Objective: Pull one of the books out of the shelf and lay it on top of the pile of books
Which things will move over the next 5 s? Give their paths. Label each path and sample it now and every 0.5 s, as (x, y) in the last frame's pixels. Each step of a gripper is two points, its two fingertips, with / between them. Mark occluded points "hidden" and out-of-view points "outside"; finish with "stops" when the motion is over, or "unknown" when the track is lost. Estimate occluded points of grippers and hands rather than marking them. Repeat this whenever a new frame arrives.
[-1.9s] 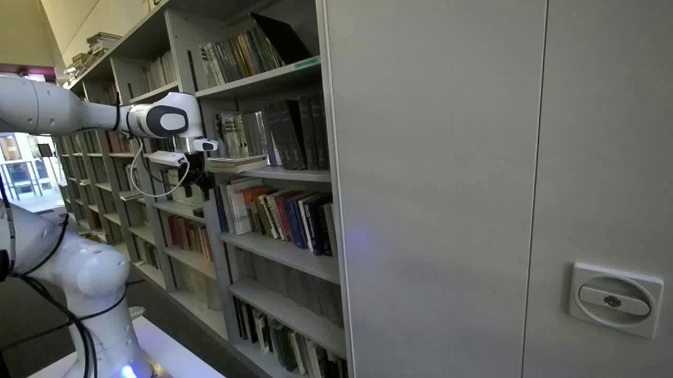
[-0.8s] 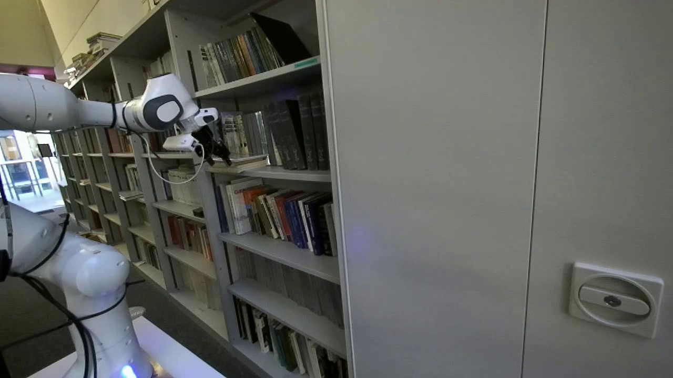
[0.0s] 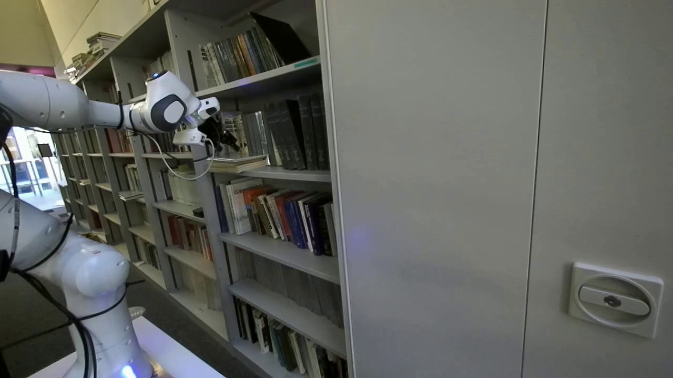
gripper: (239, 150)/(223, 149) (249, 143)/(234, 147) (263, 125)/(252, 133) (264, 123)/(253, 132) (260, 125)/(249, 133) (257, 123)/(246, 131) (258, 121)/(252, 126) (268, 122)/(260, 128) (270, 123)/(263, 129) (272, 123)/(265, 129) (279, 120)/(273, 124)

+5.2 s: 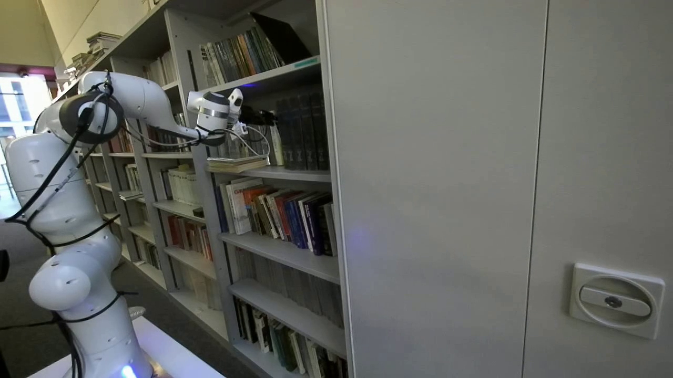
thin white book: (272, 139) (272, 139) (272, 139) (272, 139) (272, 139) (272, 139) (271, 139) (269, 139) (264, 138) (258, 118) (253, 101)
gripper: (280, 119)/(274, 123) (278, 119)/(271, 123) (277, 118)/(269, 123) (277, 118)/(268, 124) (280, 122)/(273, 127) (279, 123)/(277, 124) (272, 118)/(272, 118) (267, 115)/(266, 116) (256, 116)/(255, 117) (242, 95)/(242, 97) (233, 82)/(233, 84)

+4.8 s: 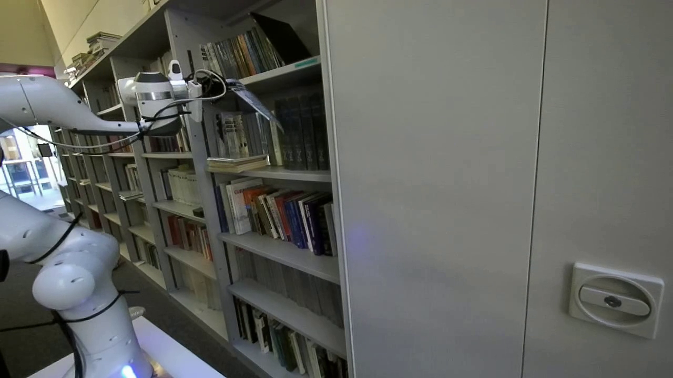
thin white book: (254, 104) (252, 96) (251, 88) (258, 98) (259, 109) (251, 120) (233, 138) (231, 134) (228, 125) (224, 127) (229, 133)
gripper: (236, 86)/(236, 87) (224, 74)/(225, 76) (221, 76)/(222, 78) (232, 97)/(232, 99) (239, 117)/(239, 119) (229, 124)/(229, 125) (215, 127)/(214, 129) (210, 123)/(210, 124) (209, 115)/(209, 117) (204, 119)/(204, 120) (215, 127)/(215, 129)

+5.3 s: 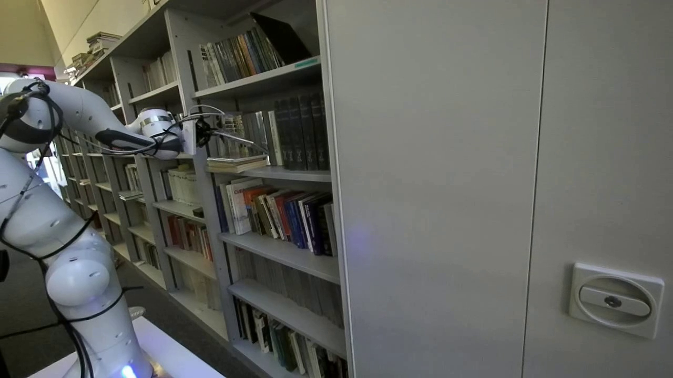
thin white book: (233, 139) (234, 144) (232, 151) (229, 154) (227, 156) (225, 153) (226, 149) (228, 146) (230, 142) stops
gripper: (218, 130)/(218, 132) (215, 135)/(215, 136) (211, 143)/(211, 144) (203, 150)/(203, 152) (205, 151)/(205, 153) (208, 145)/(207, 146) (211, 138)/(211, 139) (211, 133)/(211, 134) (212, 128)/(212, 129) (216, 130)/(216, 132) (215, 133)/(215, 135)

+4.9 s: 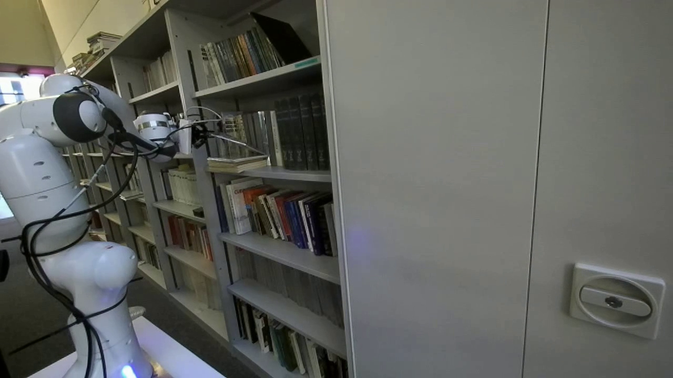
thin white book: (233, 143) (235, 147) (235, 151) (233, 155) stops
gripper: (215, 133)/(215, 134) (216, 140)/(216, 142) (216, 144)/(216, 146) (213, 146)/(213, 151) (209, 140)/(209, 155) (206, 136)/(207, 154) (208, 138)/(206, 156) (217, 135)/(213, 149) (215, 156)/(212, 159) (210, 160)/(210, 160) (212, 164)/(212, 164)

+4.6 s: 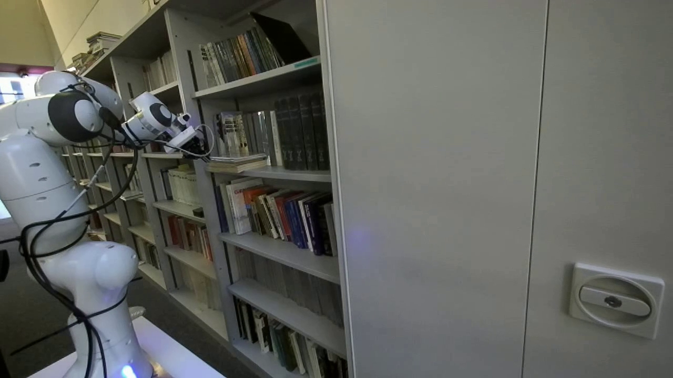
gripper: (210, 160)/(210, 160) (212, 165)/(212, 165) (211, 166)/(210, 166) (205, 162)/(205, 162) (206, 165)/(206, 165) (207, 164)/(206, 165) (206, 157)/(198, 165) (218, 153)/(202, 165) (204, 165)/(183, 172) (179, 165)/(155, 165) (178, 165)/(154, 165)

